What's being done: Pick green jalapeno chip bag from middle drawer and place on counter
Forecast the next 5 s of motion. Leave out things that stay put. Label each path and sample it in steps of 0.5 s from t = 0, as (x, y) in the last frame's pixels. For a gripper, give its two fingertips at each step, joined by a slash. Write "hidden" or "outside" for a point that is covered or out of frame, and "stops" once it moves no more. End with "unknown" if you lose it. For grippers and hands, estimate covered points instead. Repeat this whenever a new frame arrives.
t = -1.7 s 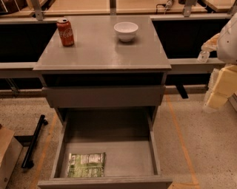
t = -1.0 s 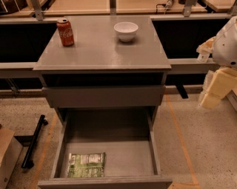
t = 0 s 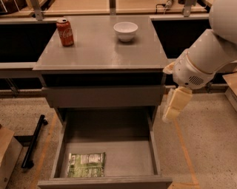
robot gripper with yellow fingers: (165, 121)/(163, 71) (159, 135)/(158, 87) (142, 146)/(143, 102) (123, 153)/(126, 112) (114, 154)/(117, 115) (113, 158)/(119, 119) (113, 160)/(118, 123) (111, 160)/(117, 127) (110, 162)/(116, 130) (107, 164)/(115, 133) (100, 166)/(110, 137)

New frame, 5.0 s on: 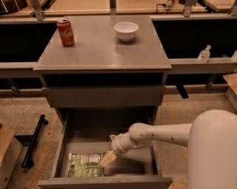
robot gripper with yellow fingers: (100, 166)/(110, 137) (95, 166)/(104, 139) (89, 167)/(98, 142) (91, 159)/(95, 149) (92, 157)/(94, 153) (92, 158)/(94, 154) (91, 156)/(93, 152) (89, 157)/(93, 147) (89, 163)/(97, 142) (89, 169)/(101, 140) (89, 167)/(98, 147)

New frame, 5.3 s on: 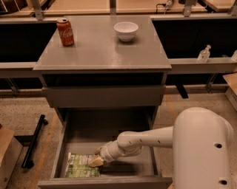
green jalapeno chip bag: (84, 166) (85, 166) (90, 153) (95, 136) (98, 121) (101, 107) (104, 94) (105, 91) (106, 77) (108, 58) (115, 38)
robot gripper with yellow fingers: (89, 165)/(95, 152) (90, 160)/(94, 154) (92, 147)/(94, 145) (95, 132)/(96, 130) (98, 115)/(98, 113) (101, 99)/(101, 96) (103, 85)/(104, 82) (104, 82)/(104, 78) (104, 67)/(105, 63) (107, 45)/(108, 41) (113, 23)/(115, 18)

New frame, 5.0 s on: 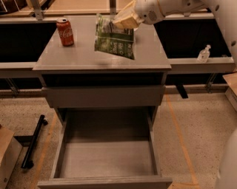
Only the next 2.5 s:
green jalapeno chip bag: (115, 38) (118, 27) (115, 31) (113, 37) (111, 42) (110, 46)
robot gripper with yellow fingers: (113, 23)/(115, 18) (117, 11)/(119, 7) (115, 15)/(117, 11) (114, 22)/(116, 18) (113, 29)/(115, 25) (112, 34)/(114, 30)

